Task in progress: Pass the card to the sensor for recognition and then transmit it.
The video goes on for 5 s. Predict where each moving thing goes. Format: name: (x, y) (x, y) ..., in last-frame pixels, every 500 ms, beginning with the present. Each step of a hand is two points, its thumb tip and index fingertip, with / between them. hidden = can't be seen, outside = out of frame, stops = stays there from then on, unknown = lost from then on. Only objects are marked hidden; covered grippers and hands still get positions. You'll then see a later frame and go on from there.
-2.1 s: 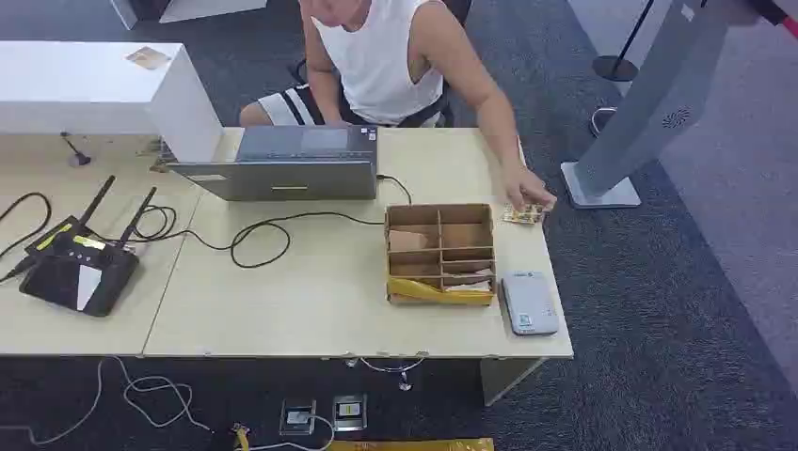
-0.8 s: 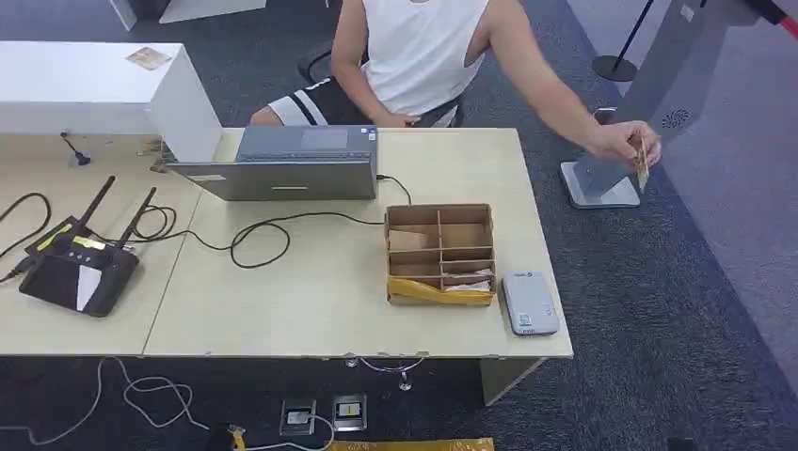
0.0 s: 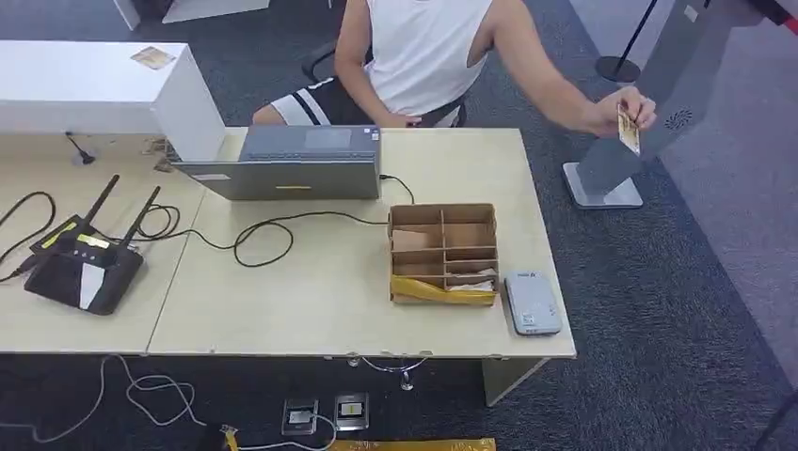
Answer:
yellow patterned card: (628, 130) (629, 74) (633, 19) (564, 106) (552, 125) (557, 108) (554, 143) (570, 194) (577, 244) (570, 259) (562, 273)
human hand on the right: (620, 123)/(632, 117) (623, 75)/(633, 64) (626, 27)/(637, 12) (555, 90)/(562, 88) (531, 118)/(545, 120) (546, 115)/(556, 101) (480, 167)/(489, 177) (504, 202)/(514, 198) stops
human hand on the left: (421, 118)/(413, 127) (424, 118)/(415, 127) (425, 118)/(416, 127) (425, 118)/(416, 127) (424, 118)/(415, 127) (424, 118)/(415, 127) (421, 118)/(410, 127) (379, 116)/(374, 125) (327, 62)/(319, 59) outside outside
five-fingered robot hand: outside outside (693, 75)/(716, 5) (564, 130)/(569, 21) (552, 130)/(557, 45) (560, 111)/(555, 102) (557, 146)/(556, 136) (570, 199)/(569, 188) (575, 249)/(572, 239) (568, 263)/(564, 253) (560, 276)/(556, 267)

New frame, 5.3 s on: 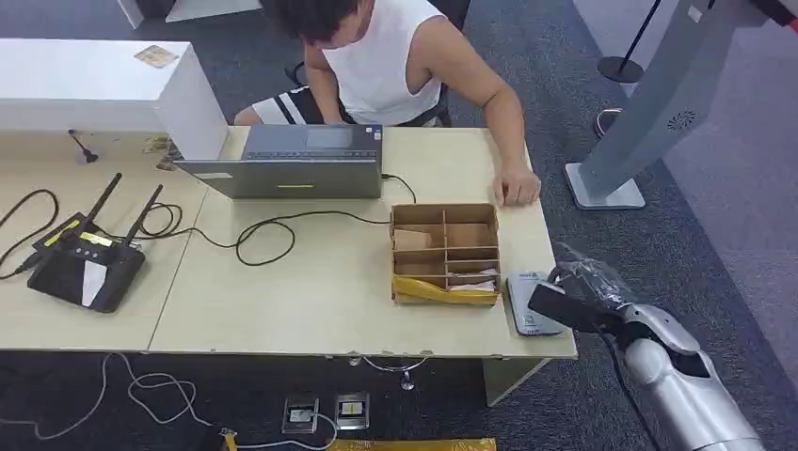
yellow patterned card: (557, 282) (555, 293) (558, 287) (590, 221) (645, 106) (578, 90) (524, 133) (481, 163) (455, 181) stops
human hand on the right: (500, 203)/(510, 202) (499, 201)/(508, 202) (497, 198)/(505, 202) (500, 168)/(506, 179) (536, 121)/(558, 121) (569, 94)/(585, 103) (518, 132)/(532, 138) (490, 159)/(500, 169) (474, 177)/(481, 188) stops
five-fingered robot hand: (556, 284)/(551, 275) (551, 296)/(547, 286) (554, 291)/(550, 279) (588, 224)/(584, 212) (642, 115)/(638, 99) (583, 96)/(573, 80) (532, 127)/(526, 101) (513, 123)/(523, 56) (494, 148)/(513, 58) (476, 223)/(489, 138) (453, 277)/(463, 194)

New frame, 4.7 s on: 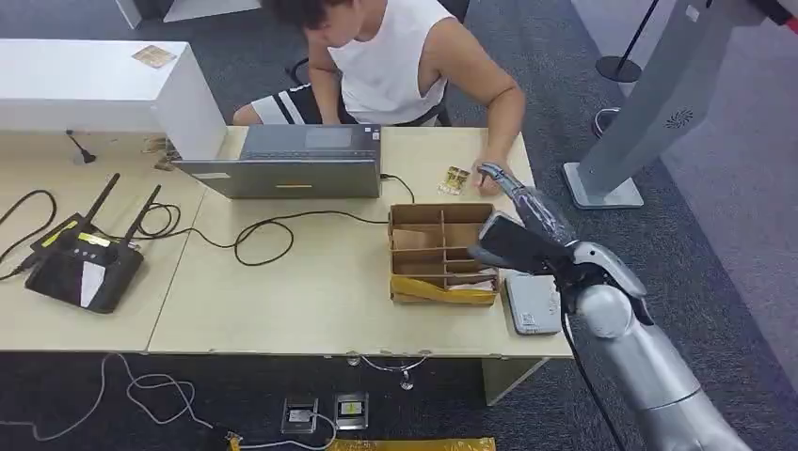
five-fingered robot hand: (470, 252)/(479, 168) (456, 279)/(463, 199) (468, 287)/(470, 215) (481, 294)/(484, 231) (490, 296)/(483, 241) (479, 294)/(474, 235) (470, 290)/(464, 231) (468, 285)/(459, 243) (470, 276)/(455, 272) (469, 281)/(457, 259) (467, 291)/(460, 234)

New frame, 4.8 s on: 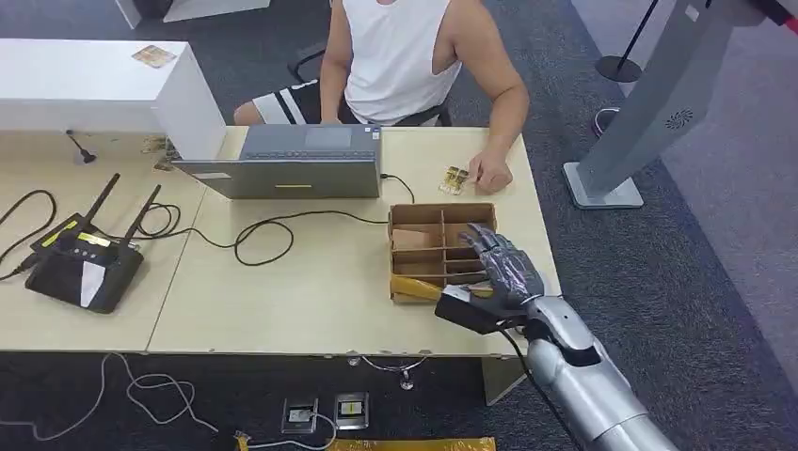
pale pink card: (469, 274) (469, 274) (468, 273) (467, 273) (465, 275) (489, 194) (532, 78) (521, 77) (522, 88) (494, 217) (471, 278)
human hand on the right: (471, 179)/(478, 189) (470, 179)/(477, 189) (470, 179)/(476, 189) (470, 179)/(477, 189) (470, 179)/(478, 189) (469, 179)/(476, 189) (485, 97)/(490, 132) (503, 95)/(520, 100) (516, 102)/(529, 95) (500, 209)/(504, 217) (475, 275)/(480, 285)
five-fingered robot hand: (468, 292)/(460, 234) (467, 291)/(460, 232) (469, 283)/(462, 253) (470, 278)/(460, 270) (469, 279)/(454, 275) (494, 198)/(484, 192) (539, 83)/(529, 77) (526, 81)/(516, 75) (514, 113)/(517, 56) (595, 82)/(636, 2) outside

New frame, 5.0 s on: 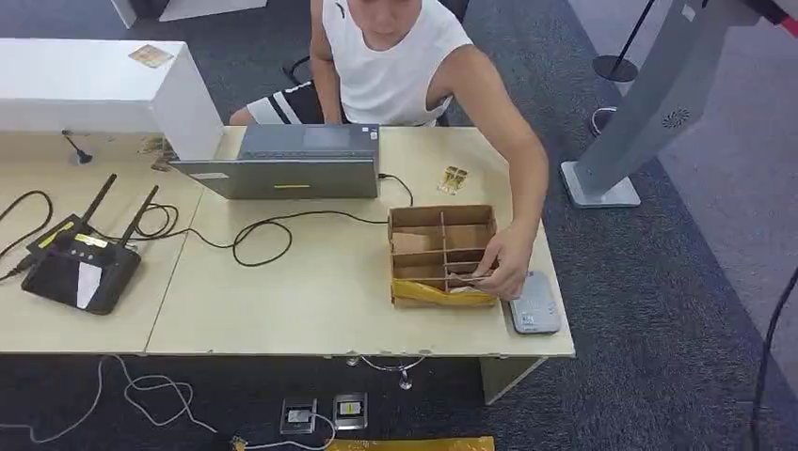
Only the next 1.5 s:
human hand on the right: (475, 275)/(480, 285) (467, 244)/(477, 254) (459, 213)/(473, 223) (454, 194)/(471, 204)

